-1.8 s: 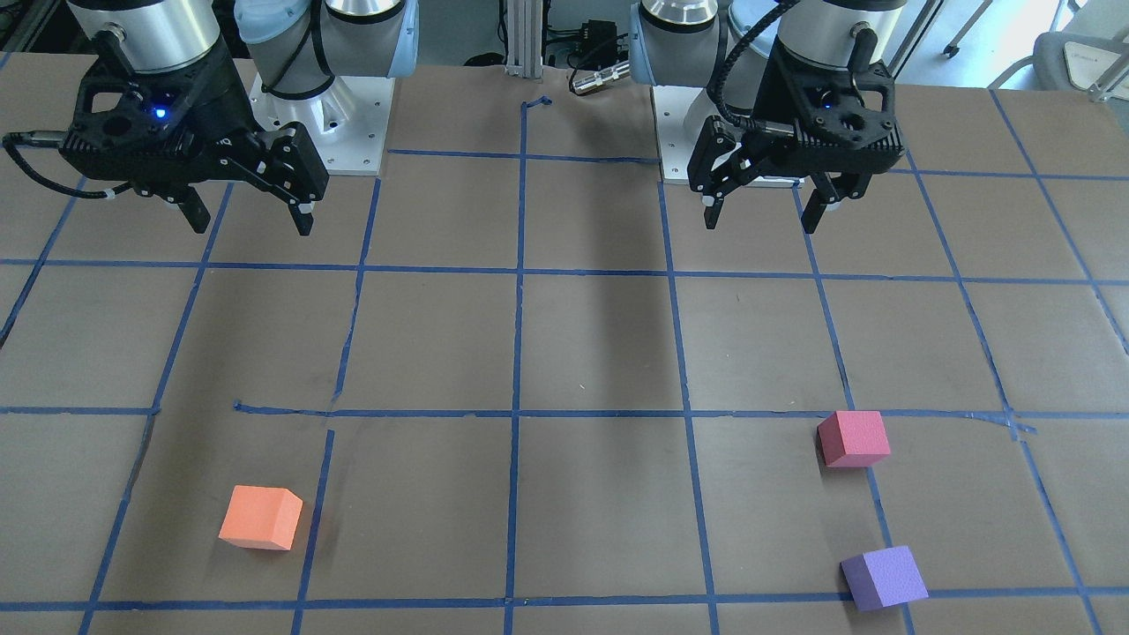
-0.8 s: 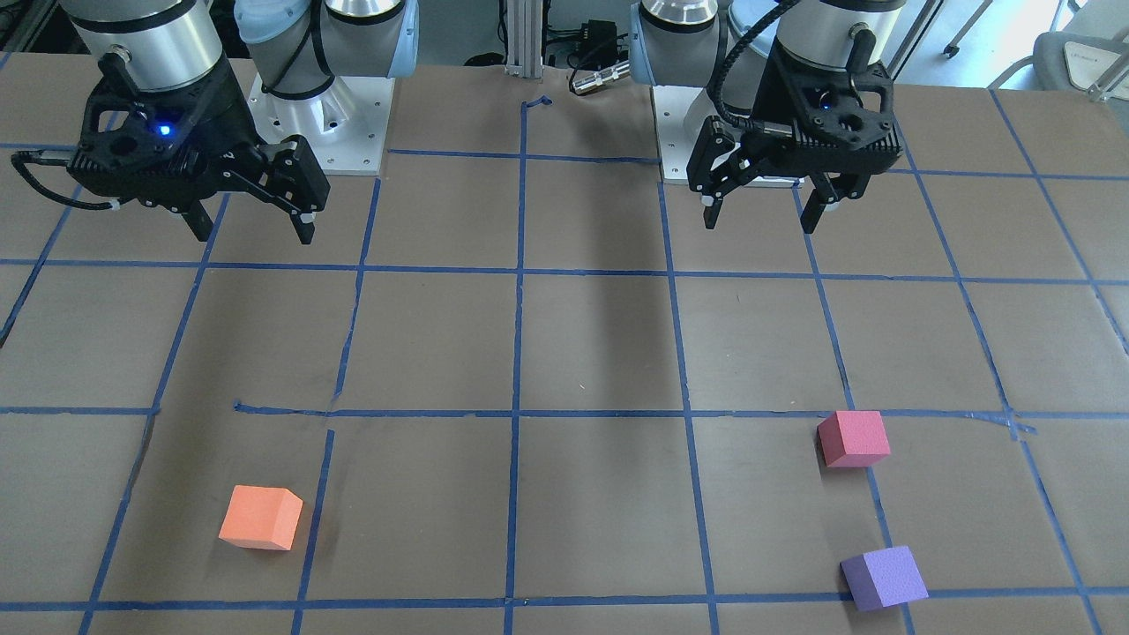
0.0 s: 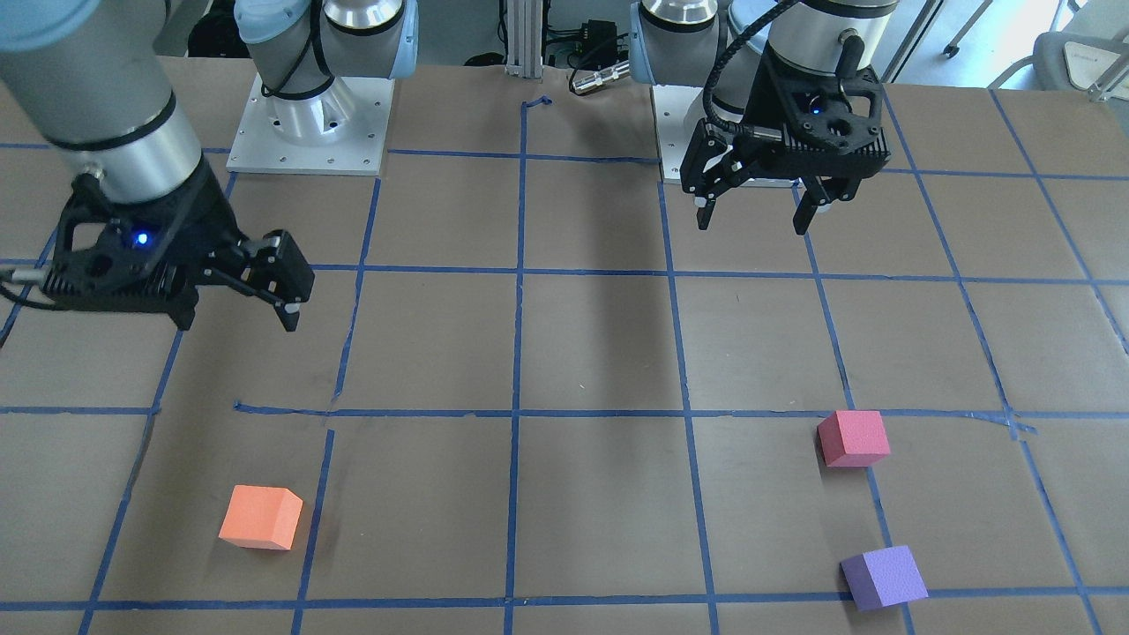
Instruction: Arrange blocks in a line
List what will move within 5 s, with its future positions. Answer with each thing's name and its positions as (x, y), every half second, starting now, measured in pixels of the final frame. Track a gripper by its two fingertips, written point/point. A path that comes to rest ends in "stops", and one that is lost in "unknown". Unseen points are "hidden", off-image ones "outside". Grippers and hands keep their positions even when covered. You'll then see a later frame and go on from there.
orange block: (261, 517) (261, 517) (261, 517) (261, 517) (261, 517) (345, 516) (441, 516) (523, 514) (531, 507) (539, 500) (540, 497)
robot's left gripper: (793, 231)/(705, 227) (789, 234)/(702, 229) (788, 234)/(701, 229) (785, 236)/(698, 231) (792, 235)/(705, 231) (801, 236)/(714, 233) (810, 236)/(723, 233) (860, 243)/(771, 239) (889, 245)/(801, 242) (891, 246)/(803, 243) (885, 259)/(799, 255)
robot's right gripper: (290, 325)/(193, 325) (279, 476)/(193, 475) (273, 526)/(197, 522) (286, 529)/(216, 524) (288, 521)/(240, 517) (320, 529)/(273, 528) (453, 522)/(406, 531) (546, 498)/(502, 512) (560, 491)/(516, 502) (558, 484)/(515, 492) (560, 483)/(507, 493)

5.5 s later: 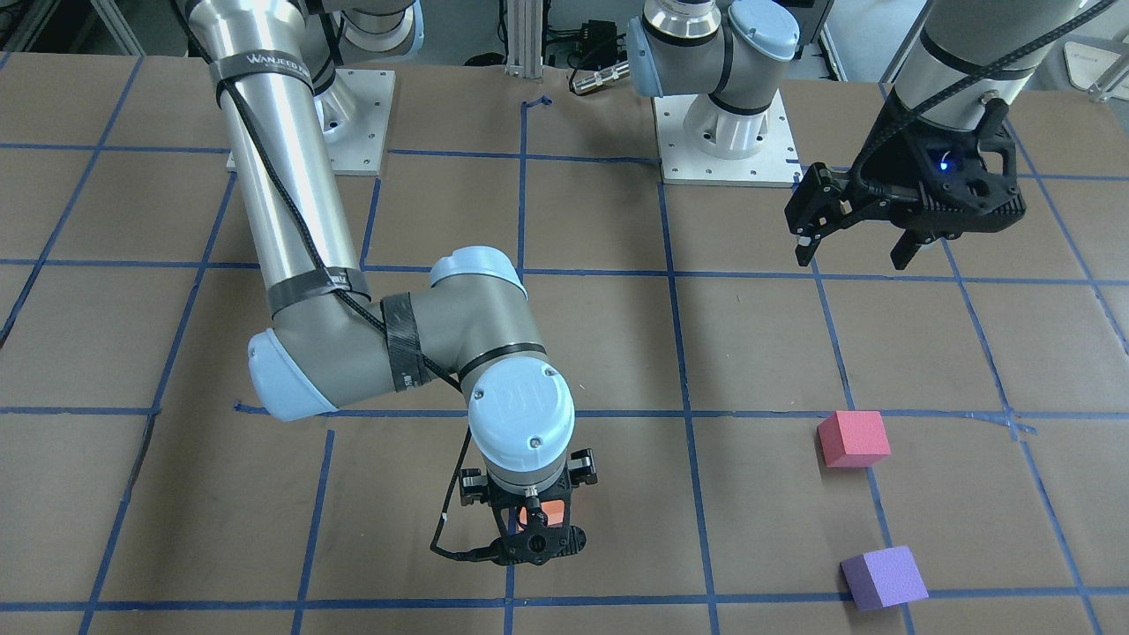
orange block: (540, 496) (540, 496) (540, 496) (540, 496) (540, 496) (540, 496) (540, 496) (540, 496) (586, 489) (668, 484) (754, 486)
robot's left gripper: (889, 266)/(802, 263) (868, 287)/(784, 290) (756, 353)/(676, 359) (642, 431)/(568, 444) (595, 469)/(525, 486) (582, 488)/(515, 506) (574, 493)/(508, 511) (562, 496)/(515, 507) (586, 485)/(546, 494) (700, 488)/(659, 496) (802, 490)/(759, 493)
robot's right gripper: (560, 478)/(489, 490) (476, 424)/(389, 430) (390, 321)/(289, 321) (353, 278)/(257, 278) (327, 289)/(231, 288) stops

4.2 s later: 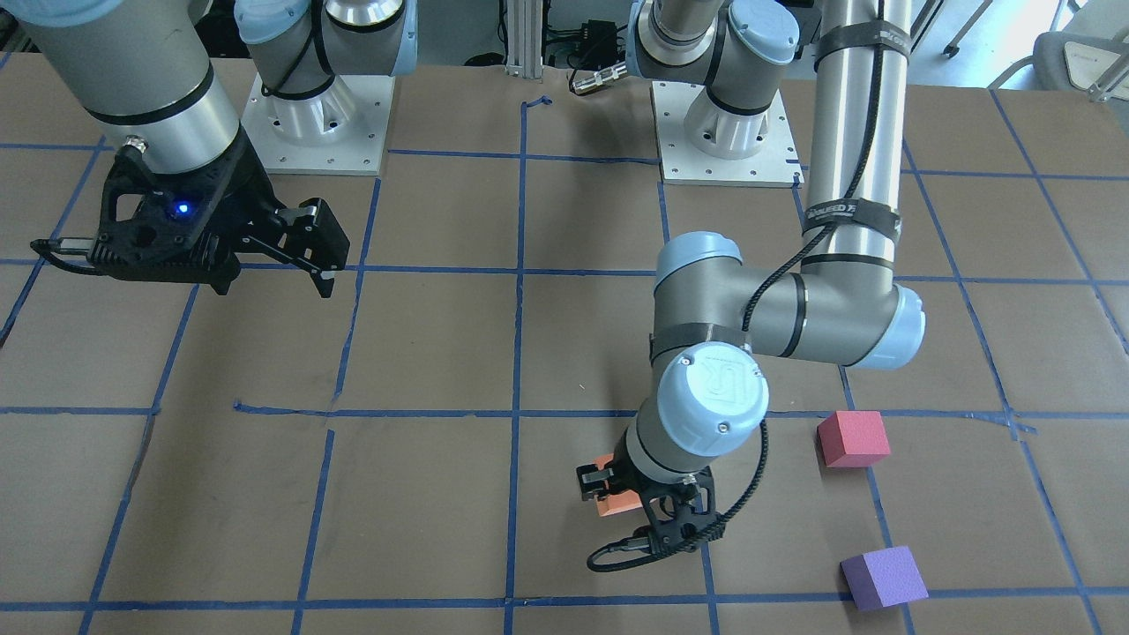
orange block: (624, 483) (711, 485) (798, 487) (884, 489) (882, 498) (873, 501) stops
robot's left gripper: (639, 484)/(598, 493) (756, 491)/(715, 497) (843, 493)/(800, 493) (900, 495)/(857, 493) (897, 505)/(856, 503) (888, 510)/(848, 508) (880, 507)/(841, 505) (883, 512)/(842, 509) (896, 513)/(848, 510) (892, 485)/(837, 481) (865, 398)/(802, 390)

